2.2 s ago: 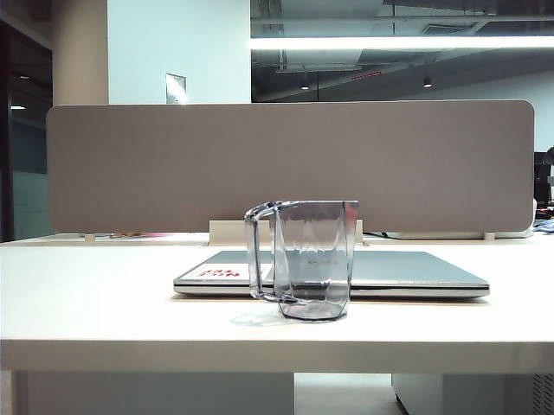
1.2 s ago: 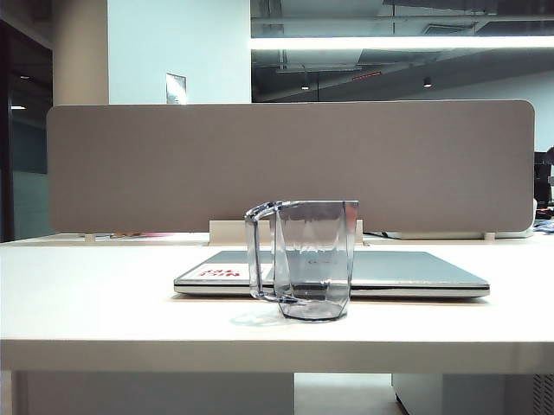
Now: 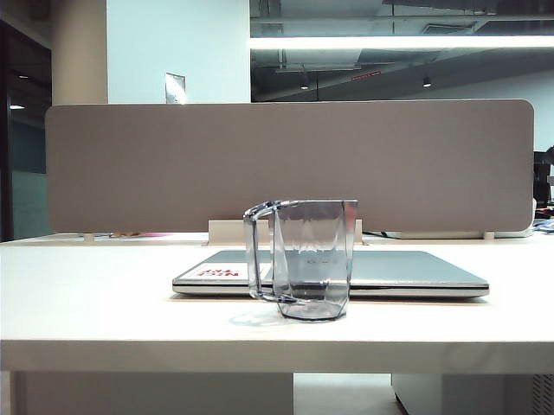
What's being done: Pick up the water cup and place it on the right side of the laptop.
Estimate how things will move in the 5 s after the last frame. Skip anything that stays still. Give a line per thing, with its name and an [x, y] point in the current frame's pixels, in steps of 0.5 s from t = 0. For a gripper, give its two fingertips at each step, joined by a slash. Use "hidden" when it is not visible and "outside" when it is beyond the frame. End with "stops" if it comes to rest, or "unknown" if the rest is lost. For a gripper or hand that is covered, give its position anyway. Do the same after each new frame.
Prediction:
clear glass mug: [308, 259] [308, 259] [308, 259] [308, 259] [308, 259] [308, 259] [315, 260] [326, 260] [329, 261] stops
robot's left gripper: outside outside [75, 146]/[75, 146] [179, 199]/[179, 199] [235, 276]/[235, 276] [254, 280]/[254, 280] [275, 285]/[275, 285] [305, 280]/[305, 280] [339, 248]/[339, 248] [323, 280]/[323, 280] [351, 297]/[351, 297]

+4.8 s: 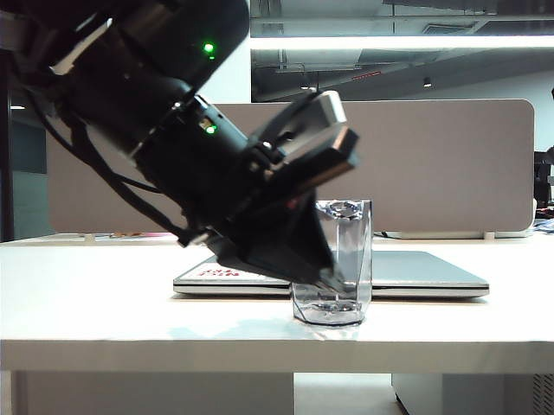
clear glass mug: [332, 261] [332, 260] [333, 260] [341, 258] [347, 257] [353, 257] [358, 258] stops
robot's left gripper: [343, 288]/[343, 288] [356, 286]/[356, 286] [371, 273]/[371, 273] [392, 265]/[392, 265] [402, 267]/[402, 267] [424, 252]/[424, 252] [442, 262]/[442, 262] [392, 211]/[392, 211] [328, 123]/[328, 123] [310, 134]/[310, 134] [302, 134]/[302, 134]
robot's right gripper: outside outside outside outside outside outside outside outside [486, 212]/[501, 218] [427, 262]/[467, 267] [401, 279]/[444, 288]

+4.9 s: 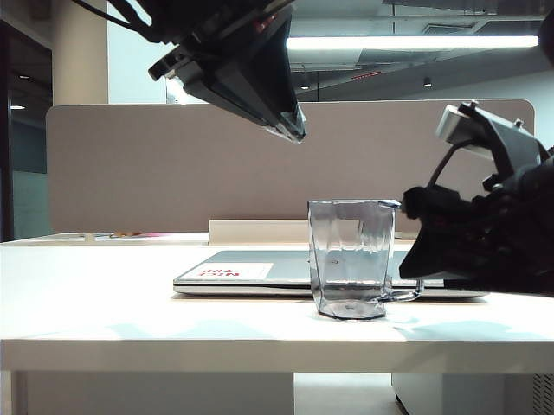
clear glass mug: [359, 259] [359, 259] [365, 259] [373, 260] [379, 261] [380, 261] [379, 257] [408, 206] [477, 183] [528, 188] [521, 205]
robot's left gripper: [303, 133]/[303, 133] [302, 134]/[302, 134] [300, 136]/[300, 136] [299, 137]/[299, 137] [299, 137]/[299, 137] [300, 137]/[300, 137] [299, 137]/[299, 137] [297, 136]/[297, 136] [279, 132]/[279, 132] [190, 85]/[190, 85] [88, 20]/[88, 20]
robot's right gripper: [402, 274]/[444, 283] [394, 260]/[435, 270] [418, 272]/[442, 276] [421, 259]/[445, 263] [426, 246]/[443, 249] [432, 266]/[437, 267] [430, 263]/[432, 263] [440, 193]/[443, 193] [537, 179]/[539, 179] outside outside

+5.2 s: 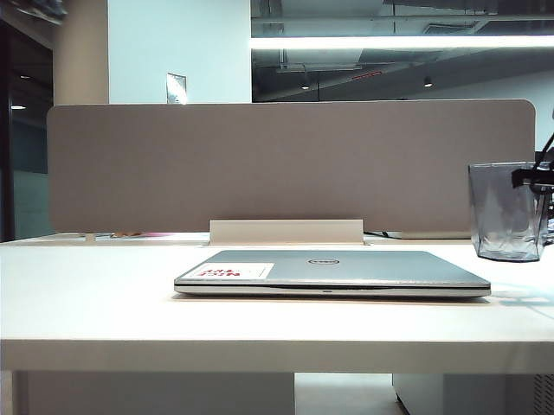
clear glass mug: [513, 211] [525, 231] [526, 244] [521, 241] [520, 241] [519, 246] stops
robot's left gripper: [55, 10]/[55, 10] [7, 7]/[7, 7] [3, 4]/[3, 4] [2, 6]/[2, 6] outside outside outside outside outside outside outside

